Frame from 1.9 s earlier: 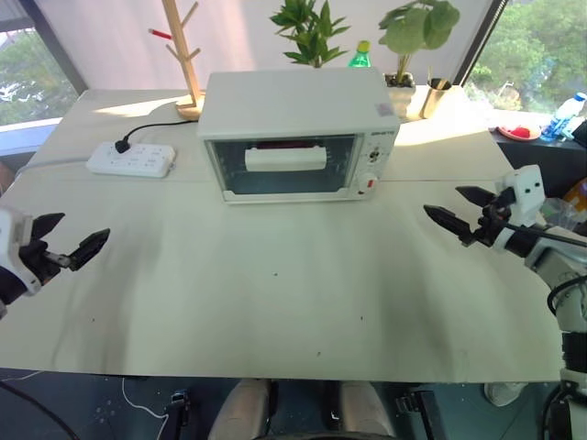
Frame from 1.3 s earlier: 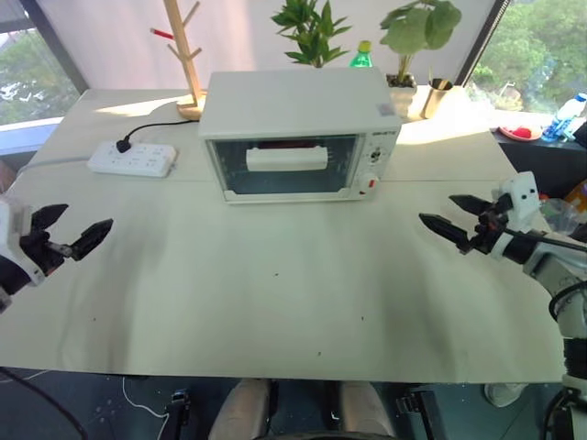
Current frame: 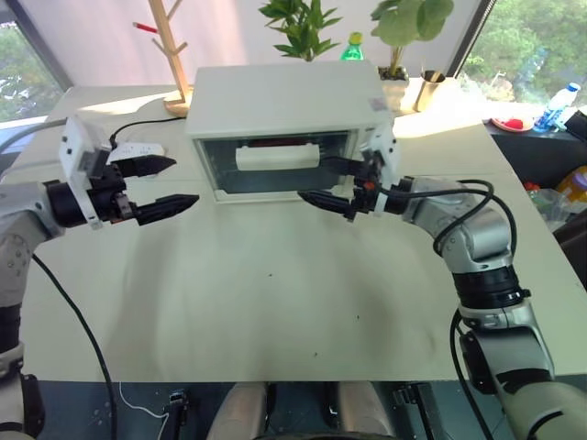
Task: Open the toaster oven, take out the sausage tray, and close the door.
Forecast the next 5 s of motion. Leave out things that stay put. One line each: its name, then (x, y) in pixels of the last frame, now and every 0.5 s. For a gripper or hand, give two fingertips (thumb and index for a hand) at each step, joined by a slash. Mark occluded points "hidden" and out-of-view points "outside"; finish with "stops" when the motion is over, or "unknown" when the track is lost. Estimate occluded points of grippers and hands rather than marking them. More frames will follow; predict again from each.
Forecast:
white toaster oven: (290, 128) (287, 129) (285, 129) (285, 129) (285, 129) (285, 129) (284, 129) (283, 129) (276, 130) (271, 130) (272, 128)
glass oven door with white handle: (276, 163) (274, 174) (274, 187) (274, 190) (276, 207) (278, 226) (278, 230) (277, 230) (273, 231) (271, 232) (266, 228)
metal baking tray: (276, 148) (273, 148) (272, 148) (272, 148) (272, 148) (272, 148) (272, 149) (271, 149) (266, 150) stops
red sausage: (271, 140) (270, 141) (270, 141) (270, 141) (270, 141) (270, 141) (269, 141) (267, 141) (262, 141) stops
red sausage: (274, 143) (273, 146) (272, 147) (272, 147) (272, 147) (272, 147) (272, 147) (270, 147) (264, 147) stops
red sausage: (281, 148) (279, 150) (279, 150) (279, 150) (279, 150) (279, 150) (278, 150) (277, 150) (271, 150) stops
left gripper: (177, 161)/(200, 197) (174, 152)/(198, 185) (187, 149)/(205, 172) (213, 163)/(219, 172) (224, 195)/(228, 201) (232, 219)/(235, 225) (229, 202)/(238, 218) (222, 174)/(238, 201) (218, 157)/(233, 188) (217, 153)/(230, 186) (217, 152)/(230, 184)
right gripper: (320, 161)/(297, 192) (314, 181)/(291, 211) (310, 198)/(288, 228) (310, 199)/(287, 231) (369, 213)/(349, 244) (388, 209)/(366, 239) (354, 191)/(336, 218) (304, 174)/(294, 193) (278, 166)/(274, 183) (269, 162)/(268, 179) (266, 161)/(265, 173)

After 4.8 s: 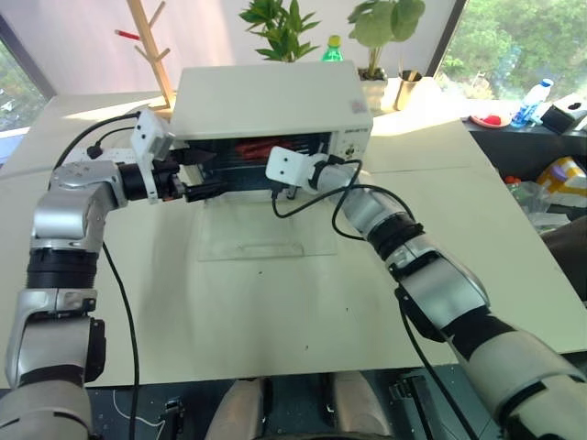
metal baking tray: (262, 150) (262, 150) (262, 151) (262, 157) (262, 163) (261, 169) (261, 177) (263, 184) (268, 192) (271, 208) (268, 225)
red sausage: (259, 141) (260, 141) (260, 142) (260, 148) (260, 155) (260, 161) (265, 165) (271, 167) (274, 172) (273, 185) (265, 197)
red sausage: (260, 147) (260, 146) (260, 146) (260, 155) (260, 163) (260, 170) (262, 175) (266, 177) (269, 184) (270, 200) (263, 216)
red sausage: (268, 150) (268, 150) (269, 152) (269, 161) (269, 170) (269, 178) (271, 184) (274, 186) (278, 192) (280, 206) (276, 221)
left gripper: (216, 154)/(229, 186) (219, 149)/(231, 180) (221, 146)/(232, 176) (220, 145)/(234, 174) (219, 145)/(235, 171) (217, 143)/(235, 168) (210, 142)/(230, 166) (200, 146)/(220, 168) (197, 173)/(211, 186) (206, 214)/(207, 218) (230, 234)/(225, 242)
right gripper: (266, 160)/(265, 175) (265, 162)/(265, 170) (265, 165)/(265, 169) (268, 173)/(268, 177) (272, 182)/(272, 186) (276, 189)/(276, 192) (279, 196)/(280, 200) (283, 203)/(285, 208) (289, 210)/(292, 215) (294, 224)/(297, 229) (293, 238)/(295, 242)

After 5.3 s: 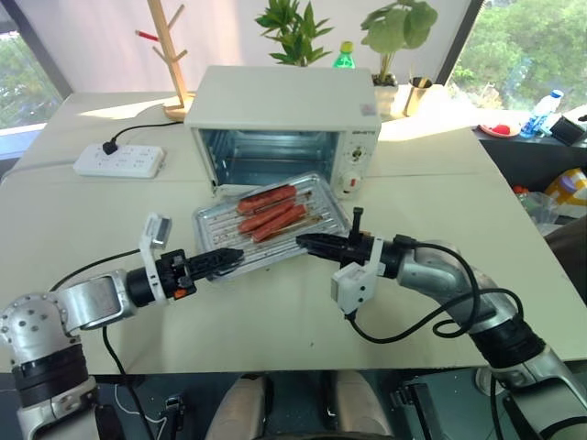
white toaster oven: (283, 128) (283, 128) (283, 128) (283, 128) (283, 128) (287, 128) stops
glass oven door with white handle: (271, 224) (271, 224) (271, 224) (271, 224) (271, 224) (273, 225) (276, 225) (277, 225) (277, 223) (275, 159) (276, 158)
metal baking tray: (271, 225) (274, 222) (274, 225) (270, 229) (266, 232) (268, 243) (236, 241) (168, 241) (111, 264) (105, 264) (124, 258)
red sausage: (267, 198) (275, 197) (279, 199) (279, 208) (284, 228) (283, 238) (259, 230) (195, 224) (142, 245) (138, 247) (157, 242)
red sausage: (265, 216) (272, 213) (276, 214) (279, 227) (283, 241) (283, 252) (260, 245) (202, 236) (151, 256) (146, 258) (162, 253)
red sausage: (279, 223) (293, 229) (297, 232) (295, 236) (297, 244) (302, 253) (278, 241) (219, 225) (172, 243) (165, 246) (182, 244)
left gripper: (244, 251)/(241, 261) (251, 243)/(248, 249) (252, 242)/(249, 247) (251, 248)/(248, 252) (249, 252)/(247, 257) (250, 265)/(248, 269) (227, 267)/(227, 271) (174, 269)/(175, 275) (125, 295)/(126, 301) (116, 295)/(117, 301) (132, 287)/(132, 292)
right gripper: (295, 238)/(298, 243) (301, 235)/(304, 239) (303, 236)/(305, 240) (306, 232)/(307, 252) (308, 223)/(310, 256) (353, 202)/(344, 237) (371, 214)/(359, 243) (347, 220)/(336, 247) (333, 225)/(324, 250) (329, 185)/(314, 209) (332, 196)/(319, 224)
human hand: outside outside outside outside outside outside outside (575, 168)/(574, 177) (565, 177)/(564, 184) (575, 126)/(577, 138) outside

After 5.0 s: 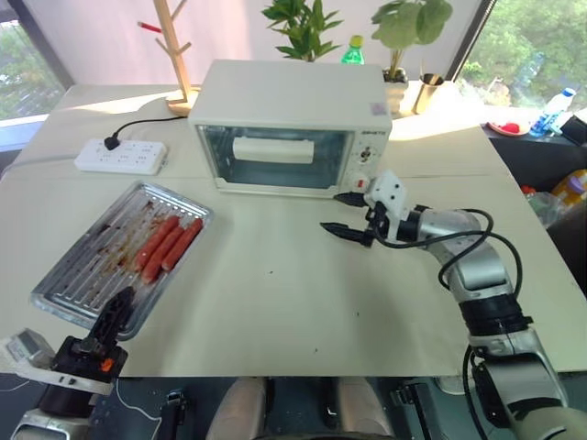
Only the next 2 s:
metal baking tray: (124, 258) (199, 251) (246, 248) (274, 250) (297, 252)
red sausage: (157, 242) (226, 242) (266, 244) (290, 249) (310, 250)
red sausage: (162, 253) (230, 254) (266, 256) (290, 260) (307, 260)
red sausage: (182, 244) (250, 249) (290, 255) (312, 263) (328, 268)
left gripper: (132, 287)/(132, 292) (193, 275)/(192, 280) (230, 266)/(228, 270) (255, 262)/(252, 265) (273, 250)/(262, 257)
right gripper: (332, 196)/(319, 224) (356, 221)/(342, 258) (379, 234)/(359, 272) (397, 243)/(371, 277) (407, 247)/(377, 280)

